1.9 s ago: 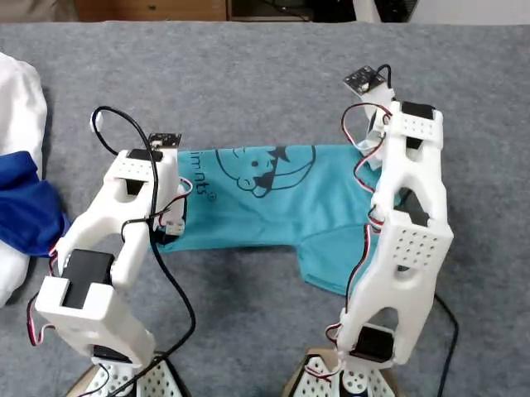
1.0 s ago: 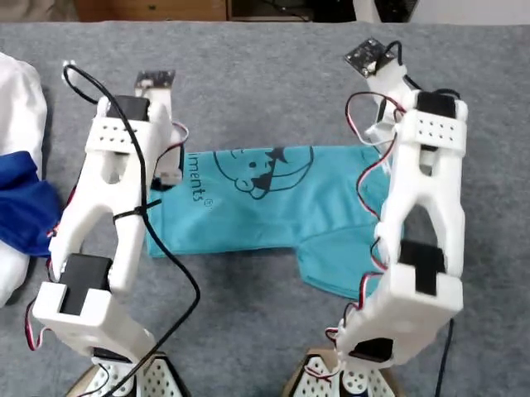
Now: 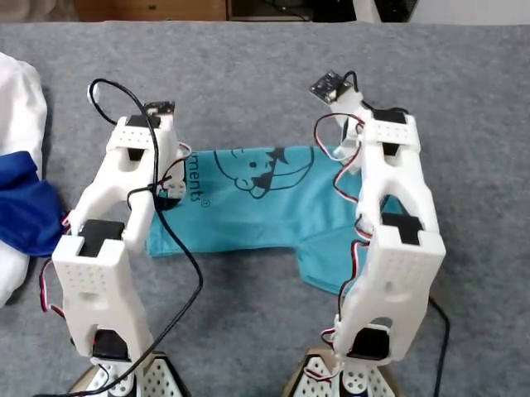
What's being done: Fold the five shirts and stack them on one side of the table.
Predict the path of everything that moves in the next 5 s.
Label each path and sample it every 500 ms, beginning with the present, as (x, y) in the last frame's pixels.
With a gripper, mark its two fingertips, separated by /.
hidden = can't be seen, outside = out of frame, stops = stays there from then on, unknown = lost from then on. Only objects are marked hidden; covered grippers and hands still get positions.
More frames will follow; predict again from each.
left gripper: (166, 207)/(161, 206) (163, 160)/(157, 160) (163, 170)/(157, 170) (162, 168)/(157, 167) (157, 163)/(151, 162) (149, 169)/(143, 168) (139, 198)/(132, 197) (129, 234)/(122, 233) (120, 241)/(113, 240) stops
right gripper: (363, 170)/(358, 174) (372, 156)/(367, 160) (397, 202)/(393, 205) (400, 205)/(395, 209) (397, 193)/(392, 196) (396, 207)/(391, 211) (385, 254)/(380, 263) (372, 281)/(367, 302) (367, 281)/(360, 310) (364, 270)/(359, 302) (364, 268)/(359, 301)

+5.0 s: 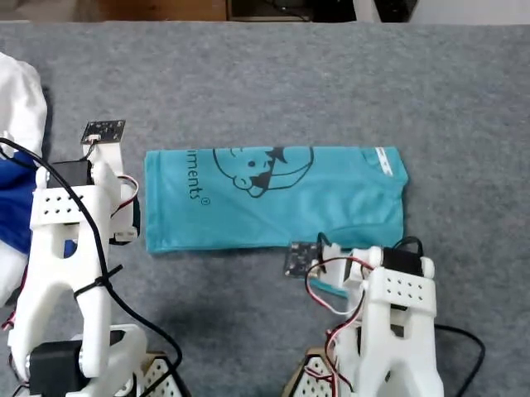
teal printed shirt: (287, 208) (287, 208) (287, 209) (286, 209) (283, 206) (279, 202) (276, 199) stops
left gripper: (120, 241)/(113, 241) (120, 241)/(113, 241) (120, 241)/(113, 241) (119, 242)/(112, 241) (115, 244)/(108, 243) (115, 244)/(108, 243) (115, 244)/(108, 243) (115, 244)/(108, 243) (119, 242)/(108, 242) (140, 228)/(110, 231) (160, 203)/(126, 207)
right gripper: (364, 268)/(359, 301) (364, 269)/(359, 301) (362, 280)/(359, 298) (361, 286)/(359, 293) (364, 268)/(362, 275) (362, 246)/(361, 253) (361, 212)/(361, 219) (359, 192)/(359, 204) (374, 174)/(370, 202) (422, 184)/(407, 198) (432, 190)/(410, 196)

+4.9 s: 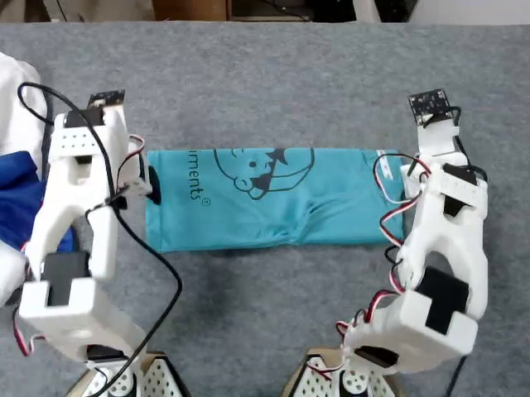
teal printed shirt: (276, 198) (276, 198) (276, 198) (276, 198) (272, 195) (269, 192) (239, 193) (260, 192) (280, 192) (296, 192) (301, 192)
left gripper: (157, 203)/(122, 208) (171, 200)/(141, 203) (166, 199)/(137, 202) (167, 202)/(141, 203) (162, 190)/(145, 190) (157, 178)/(149, 177) (126, 180)/(120, 180) (187, 154)/(181, 153) (239, 150)/(233, 149) (282, 154)/(277, 152) (305, 168)/(299, 166)
right gripper: (430, 191)/(408, 197) (440, 188)/(418, 193) (440, 188)/(418, 193) (440, 188)/(418, 193) (450, 189)/(429, 192) (459, 190)/(439, 190) (461, 190)/(441, 190) (461, 190)/(441, 190) (463, 189)/(444, 188) stops

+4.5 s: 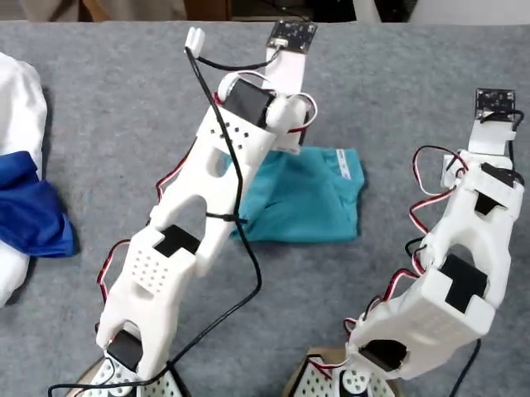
teal printed shirt: (296, 192) (301, 192) (306, 192) (311, 192) (312, 192) (312, 193) (311, 193) (311, 194) (308, 193) (305, 192) (303, 192)
left gripper: (282, 154)/(277, 152) (305, 168)/(299, 166) (328, 182)/(322, 180) (350, 196)/(344, 194) (364, 199)/(349, 196) (339, 176)/(322, 173) (296, 158)/(286, 156) (280, 164)/(273, 162) (269, 166)/(262, 165) (260, 163)/(254, 162) (258, 159)/(251, 158)

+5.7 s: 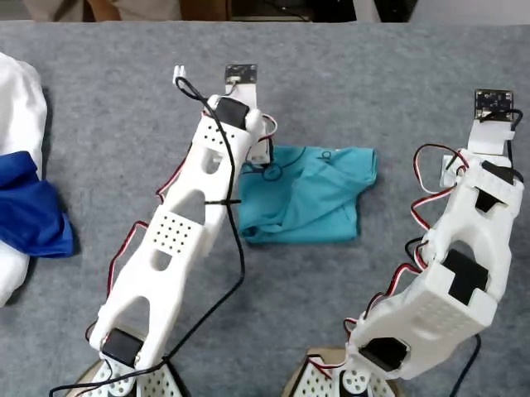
left gripper: (260, 169)/(253, 167) (243, 164)/(237, 163) (214, 152)/(208, 152) (185, 140)/(179, 142) (161, 131)/(156, 133) stops
right gripper: (466, 186)/(446, 184) (466, 186)/(446, 184) (406, 178)/(392, 178) (346, 170)/(337, 171) (299, 163)/(294, 166) (304, 164)/(299, 167) (312, 172)/(307, 175) (323, 183)/(318, 186) (326, 179)/(321, 183) (328, 176)/(323, 179) (329, 173)/(324, 176)

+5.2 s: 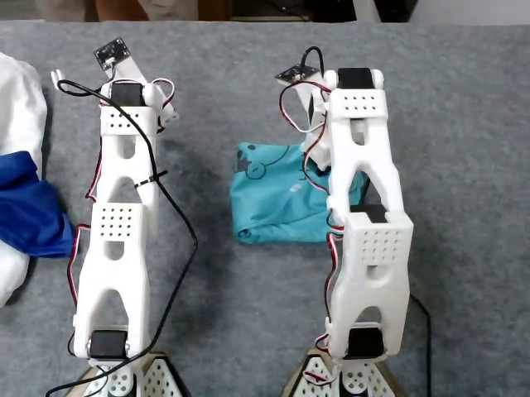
teal printed shirt: (296, 193) (296, 193) (296, 193) (303, 193) (311, 194) stops
left gripper: (164, 131)/(158, 133) (164, 131)/(158, 133) (164, 131)/(158, 133) (164, 131)/(158, 133) (164, 131)/(158, 133) (164, 131)/(158, 133) (167, 131)/(161, 133) (237, 141)/(231, 142) (278, 154)/(273, 155) (274, 166)/(268, 167) (271, 166)/(265, 167)
right gripper: (330, 172)/(325, 175) (327, 182)/(322, 185) (326, 184)/(321, 188) (354, 189)/(349, 192) (366, 214)/(361, 218) (375, 220)/(370, 223) (381, 194)/(375, 196) (387, 183)/(381, 185) (384, 181)/(378, 181) (370, 198)/(363, 200) (366, 213)/(359, 215)

